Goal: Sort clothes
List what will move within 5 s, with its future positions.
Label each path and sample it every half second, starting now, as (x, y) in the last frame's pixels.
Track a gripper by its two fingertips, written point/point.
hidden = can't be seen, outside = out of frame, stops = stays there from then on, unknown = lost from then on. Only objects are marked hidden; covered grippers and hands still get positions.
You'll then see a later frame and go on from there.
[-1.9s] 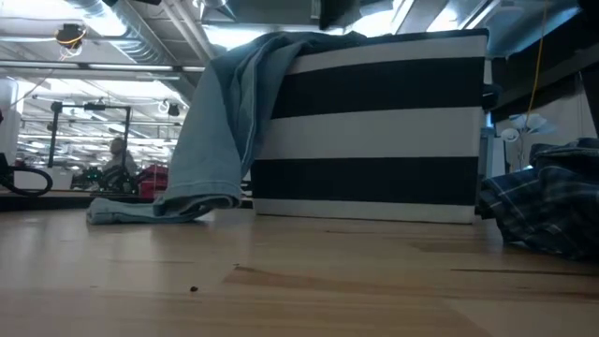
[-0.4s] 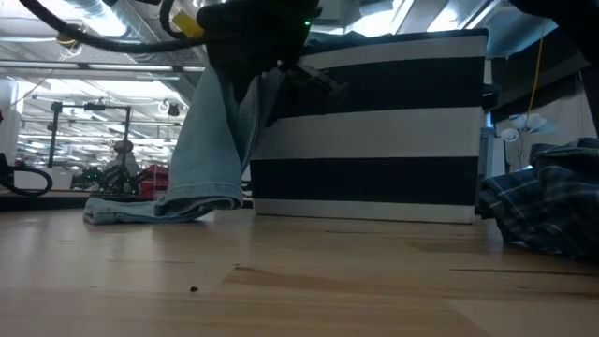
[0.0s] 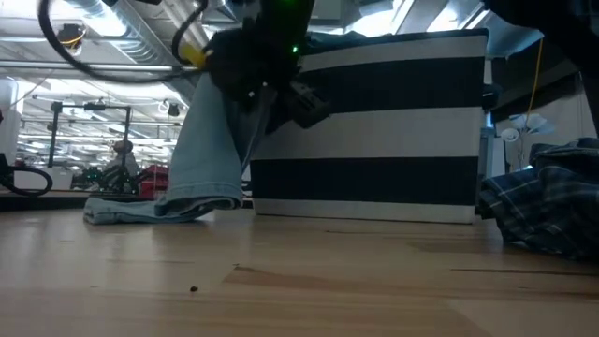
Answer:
light blue jeans: (220, 128) (218, 128) (236, 92) hidden hidden hidden hidden hidden hidden hidden hidden
left gripper: (160, 2)/(151, 1) (160, 2)/(151, 1) (160, 2)/(151, 1) (161, 3)/(153, 1) (162, 3)/(155, 1) (163, 5)/(159, 2) (166, 11)/(169, 6) stops
right gripper: (233, 120)/(268, 132) (241, 124)/(251, 125) (307, 43)/(317, 41) (326, 45)/(337, 44) (346, 48)/(357, 47) (358, 56)/(375, 56) (346, 80)/(381, 80) outside outside outside outside

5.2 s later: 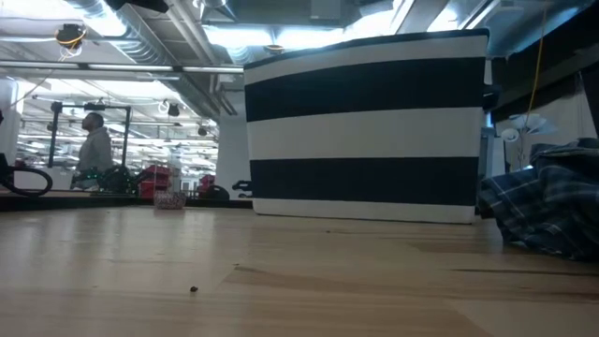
blue plaid shirt: (548, 199) (541, 198) (513, 203) (476, 201) (440, 198) (355, 154) (358, 165) (331, 127) (309, 124) (330, 130) (331, 131)
right gripper: outside outside (576, 136)/(587, 141) (531, 109)/(542, 116) (487, 82)/(498, 90) outside outside outside outside outside outside

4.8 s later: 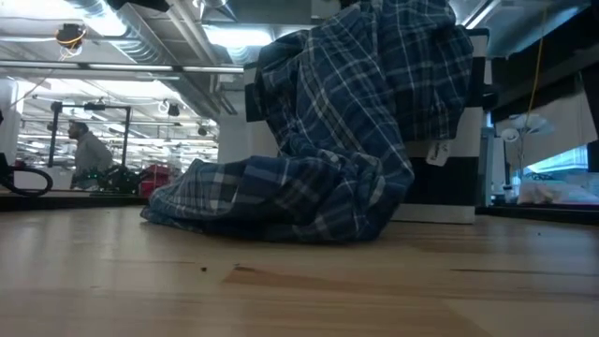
blue plaid shirt: (331, 131) (331, 131) (331, 131) (328, 131) (318, 129) (273, 88) (326, 37) (336, 55) (334, 63) (332, 59) (330, 54)
right gripper: outside outside outside (443, 73)/(465, 88) (370, 102)/(381, 111) outside outside (366, 24)/(381, 24) outside outside outside

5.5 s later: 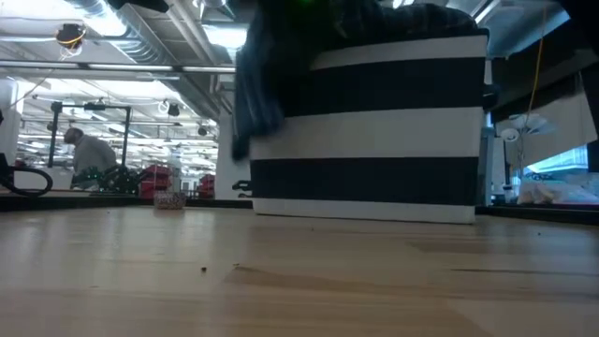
blue plaid shirt: (328, 49) (364, 28) (368, 34) (368, 33) (368, 32) (376, 27) (388, 31) hidden hidden hidden hidden
right gripper: (272, 68)/(282, 72) (328, 9)/(343, 9) (332, 26)/(364, 27) outside (339, 39)/(351, 41) (350, 39)/(363, 40) (354, 73)/(370, 73) (351, 78)/(370, 76) (343, 22)/(365, 14) outside outside

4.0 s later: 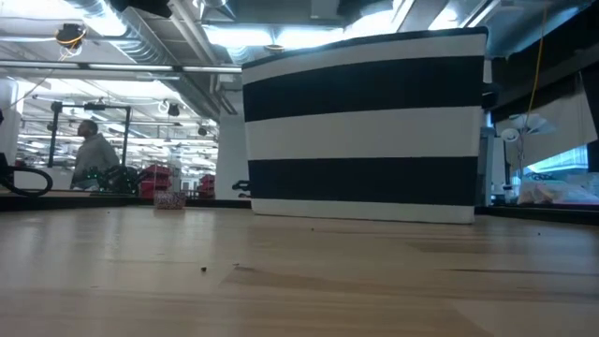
left gripper: (168, 17)/(172, 11) outside outside outside (102, 16)/(111, 2) (102, 17)/(110, 3) (106, 26)/(112, 13) (118, 46)/(123, 35) (134, 67)/(139, 57) (138, 71)/(142, 62) (138, 71)/(142, 62)
right gripper: (343, 22)/(365, 14) outside outside (455, 4)/(466, 4) (449, 5)/(468, 11) (453, 12)/(474, 22) (459, 19)/(478, 31) (454, 17)/(473, 31) (444, 13)/(459, 31) (467, 14)/(475, 26) (493, 36)/(498, 45)

